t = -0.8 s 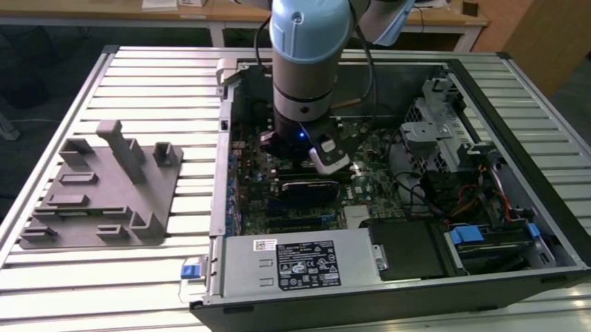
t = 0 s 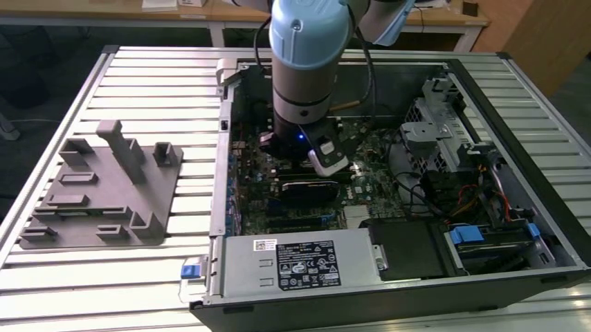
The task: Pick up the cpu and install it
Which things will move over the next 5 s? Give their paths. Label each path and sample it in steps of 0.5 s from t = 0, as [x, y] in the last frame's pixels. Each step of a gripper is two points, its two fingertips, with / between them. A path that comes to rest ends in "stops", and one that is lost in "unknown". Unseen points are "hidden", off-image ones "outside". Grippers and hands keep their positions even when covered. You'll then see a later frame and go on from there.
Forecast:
gripper: [295, 164]/[294, 164] [294, 163]/[294, 163] [294, 164]/[294, 164] [293, 164]/[292, 164] [293, 163]/[292, 163] [293, 160]/[292, 160] [293, 157]/[293, 157] [293, 154]/[293, 154] [294, 155]/[293, 155] [299, 154]/[298, 154] [304, 153]/[304, 153]

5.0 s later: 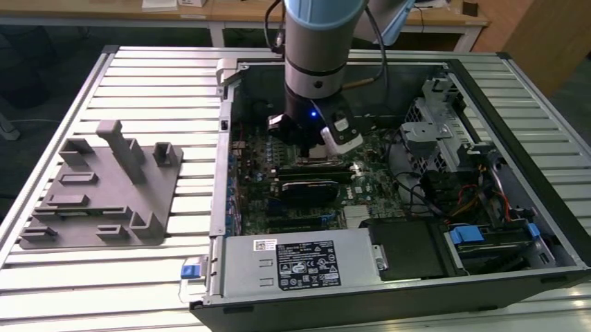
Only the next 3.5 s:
gripper: [304, 153]/[304, 153] [307, 151]/[307, 151] [310, 150]/[310, 150] [314, 149]/[313, 149] [317, 147]/[317, 147] stops

